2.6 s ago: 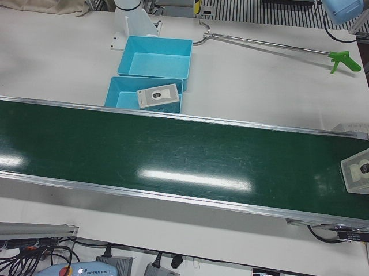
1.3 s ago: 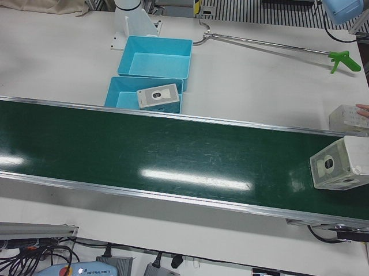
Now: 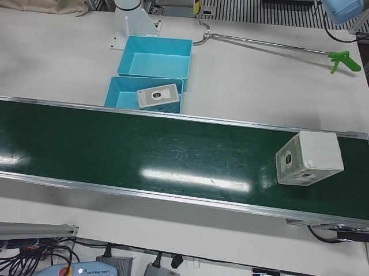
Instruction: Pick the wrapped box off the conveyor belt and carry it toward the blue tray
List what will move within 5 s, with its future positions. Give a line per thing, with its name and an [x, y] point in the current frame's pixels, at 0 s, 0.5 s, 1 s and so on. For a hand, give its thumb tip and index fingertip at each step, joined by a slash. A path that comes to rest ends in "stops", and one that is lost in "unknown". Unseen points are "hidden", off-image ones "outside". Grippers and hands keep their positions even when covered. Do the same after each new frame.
large white plastic-wrapped box: [308, 159] [293, 157] [278, 155] [263, 153] [248, 151] [234, 150] [219, 148] [203, 146] [188, 144] [172, 143] [158, 141]

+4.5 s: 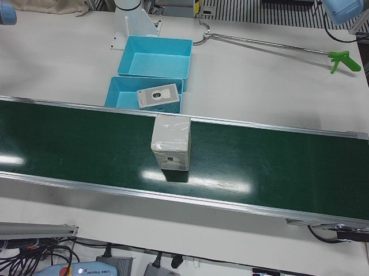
large white plastic-wrapped box: [172, 143] [158, 141] [145, 139] [131, 138] [118, 136] [105, 135] [92, 134] [79, 132] [66, 130] [54, 129] [49, 124]
white five-fingered robot hand: outside outside outside outside outside outside [18, 85]/[10, 147] [18, 86]/[10, 147] [26, 89]/[17, 150] [37, 94]/[27, 154] [47, 97]/[39, 146]

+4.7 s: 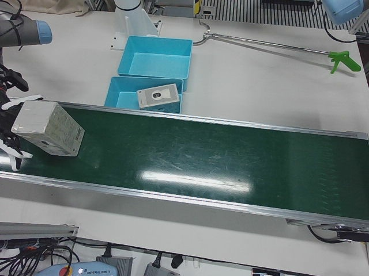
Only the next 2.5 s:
large white plastic-wrapped box: [48, 128] [50, 122] [44, 103] [56, 85] [90, 75] [114, 68]
white five-fingered robot hand: [42, 97]/[32, 156] [50, 97]/[43, 140] [45, 82]/[38, 124] [55, 64]/[49, 109] [85, 54]/[86, 94] [107, 47]/[112, 83]

